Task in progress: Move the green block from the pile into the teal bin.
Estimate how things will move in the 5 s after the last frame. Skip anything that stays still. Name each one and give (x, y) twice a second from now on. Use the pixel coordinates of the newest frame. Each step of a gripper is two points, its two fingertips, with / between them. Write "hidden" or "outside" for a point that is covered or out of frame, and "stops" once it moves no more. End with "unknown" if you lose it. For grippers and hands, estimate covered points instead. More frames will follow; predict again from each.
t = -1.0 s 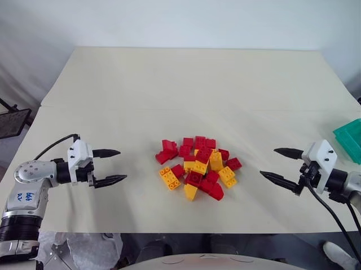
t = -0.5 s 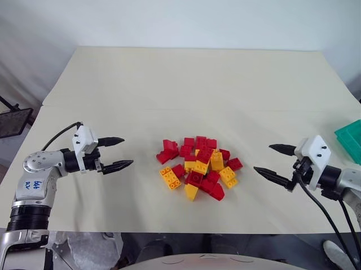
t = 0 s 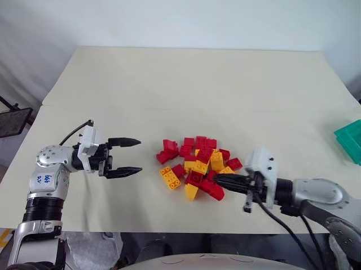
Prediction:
green block: hidden hidden (202, 164) (205, 163) (206, 163) (204, 163) (203, 163) (203, 161) (231, 143) (350, 119) hidden
red square block: (204, 155) hidden hidden hidden (258, 153) (256, 152) hidden (254, 151) hidden (259, 154) (259, 154)
small red block: (223, 155) (223, 155) (229, 140) (231, 131) (232, 131) (230, 131) (230, 131) (230, 131) hidden (234, 131) (234, 131)
yellow square block: (200, 167) hidden (202, 149) (204, 150) (206, 150) (204, 150) (203, 150) (201, 150) (203, 148) (205, 152) (205, 152)
tall yellow block: (216, 161) hidden hidden (230, 153) (232, 154) (230, 153) hidden hidden hidden (232, 154) (232, 154)
red cube block: (195, 178) (193, 179) (198, 175) (200, 175) (202, 175) (200, 175) (198, 176) (194, 178) (197, 174) stops
left gripper: (141, 142)/(143, 169) (144, 144)/(144, 172) (145, 144)/(144, 172) (146, 142)/(146, 170) (146, 139)/(146, 166) (144, 141)/(145, 169) (141, 148)/(142, 177) (142, 147)/(144, 176) (160, 143)/(160, 172) (204, 124)/(205, 152) (226, 124)/(230, 150)
right gripper: (214, 177)/(214, 179) (178, 169)/(178, 171) (200, 147)/(200, 149) (236, 142)/(232, 152) (257, 143)/(246, 167) (231, 141)/(222, 166) (203, 149)/(199, 173) (206, 153)/(200, 175) (233, 136)/(227, 151) (345, 114)/(342, 127) outside

